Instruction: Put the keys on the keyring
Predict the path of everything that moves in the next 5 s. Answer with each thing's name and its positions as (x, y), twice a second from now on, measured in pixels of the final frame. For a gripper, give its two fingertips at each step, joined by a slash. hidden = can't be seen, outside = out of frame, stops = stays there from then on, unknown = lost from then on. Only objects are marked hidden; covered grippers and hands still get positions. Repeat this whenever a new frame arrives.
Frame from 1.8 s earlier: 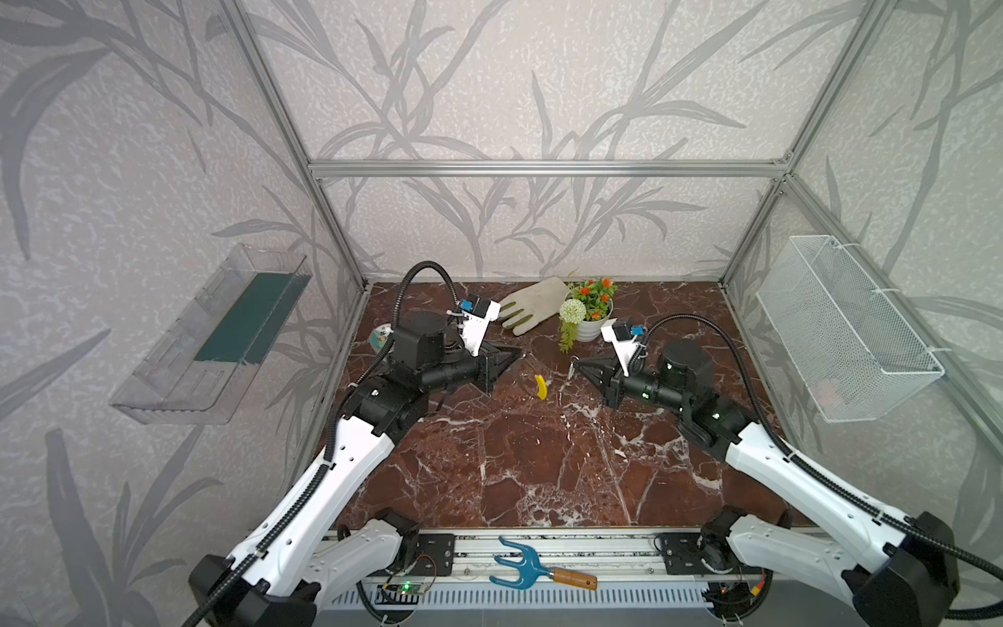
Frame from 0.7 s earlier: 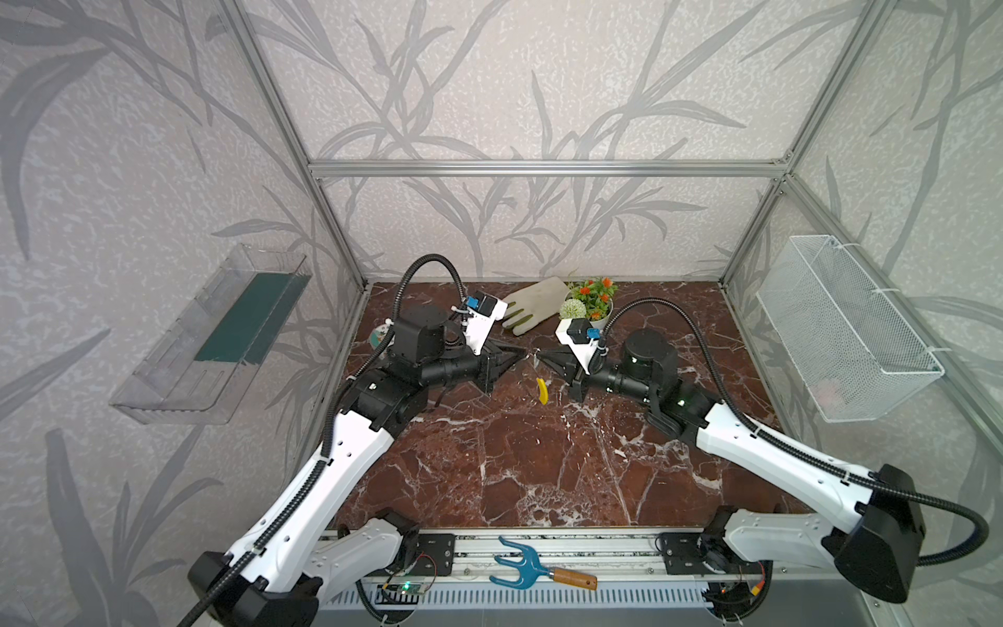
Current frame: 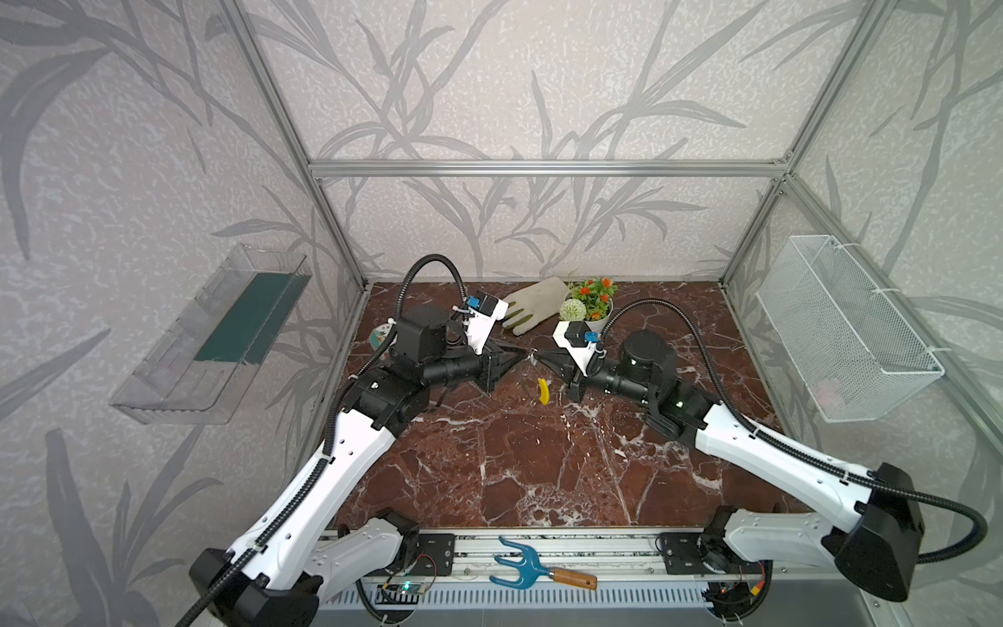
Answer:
robot's right gripper: (535, 354)/(535, 354) (533, 357)/(533, 357) (531, 363)/(531, 363) (531, 363)/(531, 363) (534, 361)/(534, 361) (533, 368)/(539, 357) (545, 339)/(550, 332) (536, 341)/(538, 338) (532, 345)/(533, 344) (534, 353)/(534, 353) (546, 365)/(546, 365)

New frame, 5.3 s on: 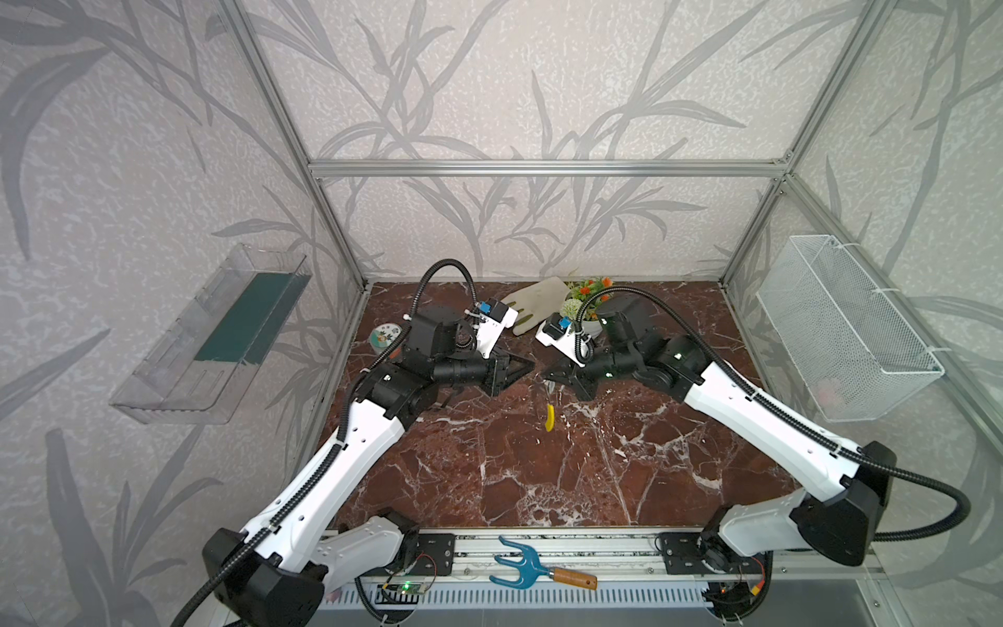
keyring with yellow sleeve: (545, 404) (550, 403) (553, 403) (550, 404) (547, 405) (551, 406) (555, 404) (556, 403) (555, 396) (554, 379) (553, 369)
small silver key: (550, 387) (552, 387) (553, 387) (552, 387) (552, 387) (553, 389) (553, 389) (553, 388) (553, 381) (553, 361) (553, 349)
robot's left gripper: (532, 364)/(535, 366) (535, 371)/(537, 373) (538, 375)/(540, 377) (540, 377)/(540, 377) (540, 374)/(540, 374) (540, 376)/(542, 377) (542, 380)/(543, 381) (542, 379)/(542, 379) (543, 370)/(543, 370) (545, 343)/(545, 343) (547, 337)/(547, 337)
robot's right gripper: (542, 374)/(542, 374) (542, 375)/(542, 375) (542, 376)/(542, 376) (541, 379)/(541, 379) (543, 375)/(543, 375) (544, 376)/(544, 376) (544, 377)/(544, 377) (544, 377)/(544, 377) (551, 373)/(557, 361) (561, 360)/(569, 348) (557, 346)/(564, 335)

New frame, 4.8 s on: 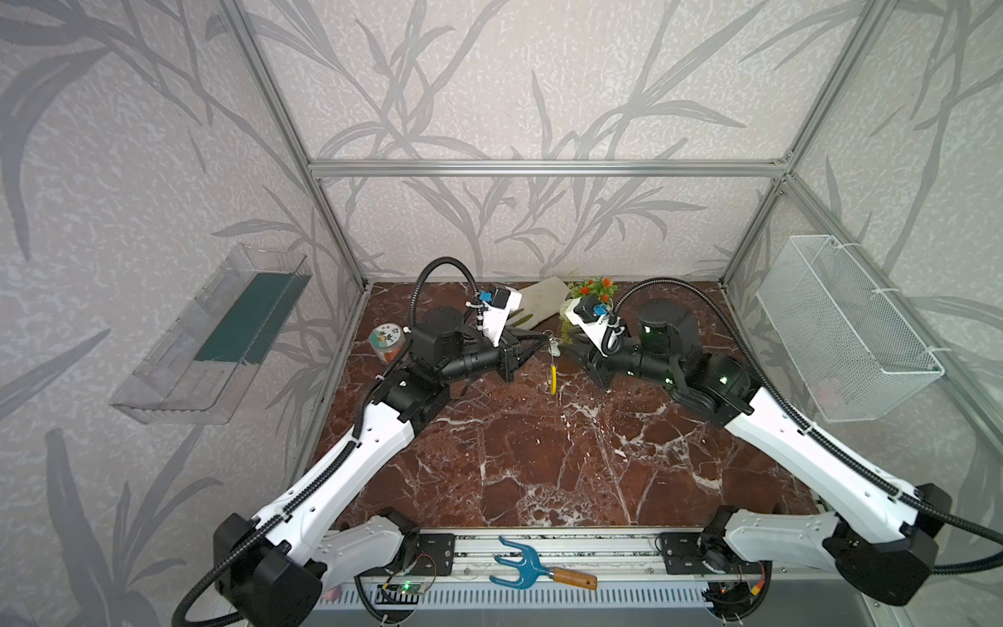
keyring with yellow sleeve: (553, 368) (552, 369) (550, 370) (550, 367) (549, 366) (549, 366) (548, 367) (547, 375) (552, 393) (552, 403) (549, 404)
small silver key: (553, 348) (552, 350) (552, 353) (553, 351) (553, 351) (553, 351) (552, 351) (552, 359) (557, 378) (558, 390) (555, 392)
robot's left gripper: (546, 337)/(547, 337) (547, 338)/(547, 338) (547, 338)/(547, 338) (548, 336)/(548, 336) (548, 336)/(548, 336) (548, 337)/(548, 337) (548, 337)/(548, 337) (544, 338)/(548, 341) (542, 356)/(547, 361) (544, 372)/(547, 376) (544, 376)/(546, 379)
robot's right gripper: (559, 347)/(567, 335) (552, 347)/(556, 341) (551, 351)/(551, 351) (557, 359)/(561, 352) (563, 330)/(566, 324) (553, 332)/(556, 329) (549, 335)/(550, 335) (551, 346)/(551, 346) (556, 361)/(556, 361) (550, 374)/(550, 374) (547, 378)/(547, 378)

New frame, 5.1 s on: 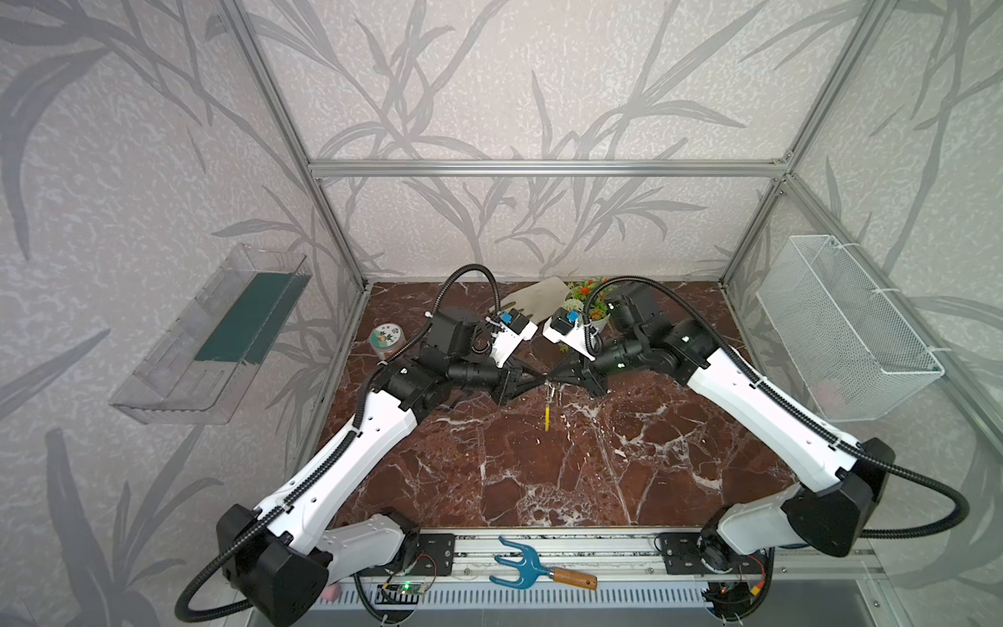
keyring with yellow sleeve: (549, 404) (550, 404) (555, 384) (556, 373) (556, 373) (555, 374) (553, 373) (552, 371) (552, 369) (552, 368) (540, 367)
small silver key: (555, 392) (555, 392) (556, 368) (558, 356) stops
robot's left gripper: (544, 377)/(546, 379) (545, 378)/(545, 378) (547, 359)/(547, 359) (549, 345)/(549, 345) stops
robot's right gripper: (547, 378)/(547, 378) (547, 377)/(548, 373) (564, 355)/(568, 349) (560, 339)/(562, 336) (560, 342)/(561, 339) (559, 343)/(559, 343) (555, 347)/(555, 347) (561, 341)/(562, 339) (561, 339)/(563, 334) (555, 342)/(556, 339) (553, 343)/(553, 343)

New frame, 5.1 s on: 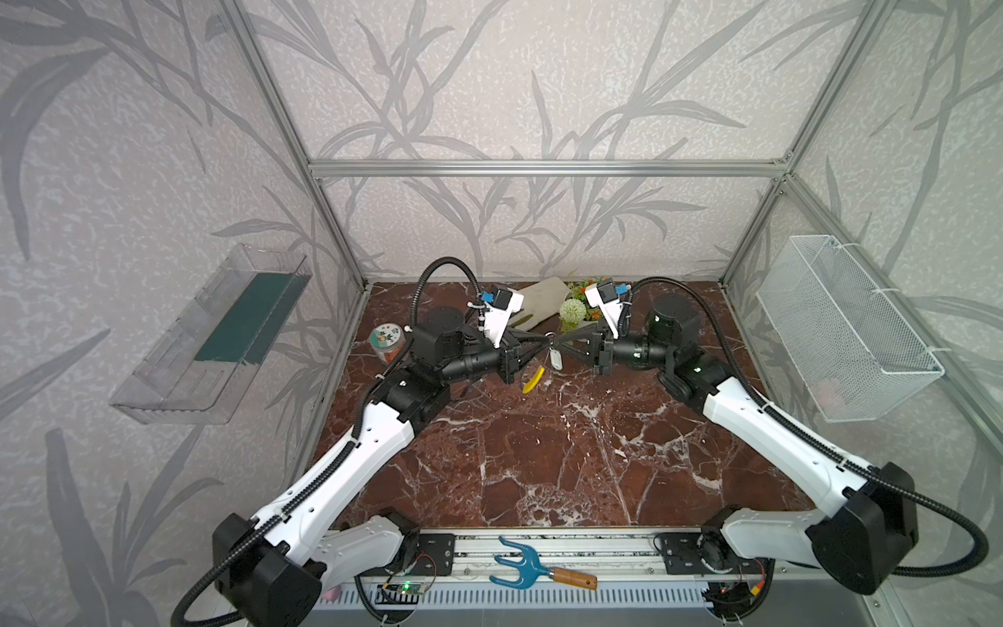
keyring with yellow sleeve: (538, 367) (541, 368) (538, 370) (543, 380) (547, 396) (549, 414) (543, 414) (548, 418) (552, 402) (555, 386) (557, 374)
small silver key: (556, 357) (556, 356) (553, 360) (556, 371) (557, 386) (555, 401) (554, 403) (556, 404) (551, 389) (551, 372) (555, 357)
robot's left gripper: (549, 341)/(549, 341) (549, 341)/(549, 341) (548, 342)/(548, 342) (543, 350)/(546, 353) (544, 367)/(547, 371) (544, 379)/(547, 383) (546, 384)/(549, 387) (550, 387)/(550, 387) (551, 376)/(551, 376) (551, 348)/(551, 348) (554, 334)/(554, 334)
robot's right gripper: (553, 343)/(553, 343) (552, 343)/(552, 341) (551, 343)/(551, 343) (558, 356)/(558, 356) (551, 387)/(551, 387) (552, 392)/(552, 392) (550, 391)/(550, 391) (551, 390)/(551, 390) (568, 375)/(570, 368) (569, 347)/(571, 342) (564, 336)/(565, 332)

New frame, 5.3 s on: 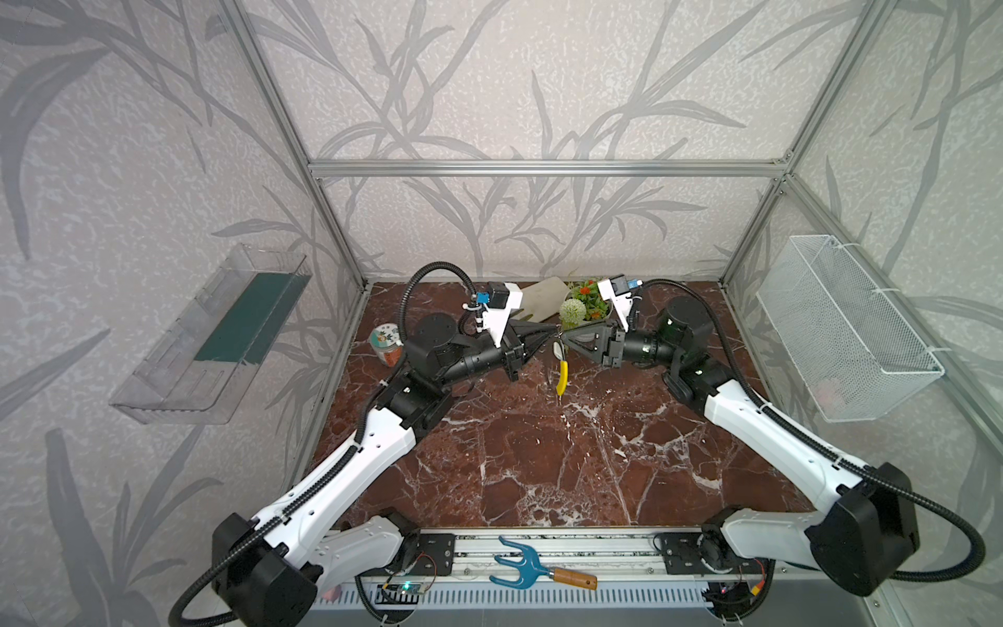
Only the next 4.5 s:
robot's left gripper: (555, 329)/(555, 329) (556, 327)/(556, 327) (555, 326)/(555, 326) (556, 326)/(556, 326) (556, 327)/(556, 327) (557, 327)/(557, 327) (557, 329)/(557, 329) (558, 335)/(558, 335) (557, 344)/(557, 344) (554, 344)/(559, 350)
robot's right gripper: (562, 337)/(562, 335) (557, 342)/(557, 340) (572, 351)/(576, 345) (562, 360)/(569, 352) (553, 360)/(561, 349) (556, 350)/(564, 341) (559, 346)/(559, 346) (560, 347)/(560, 346) (571, 343)/(572, 342) (574, 341)/(575, 341)

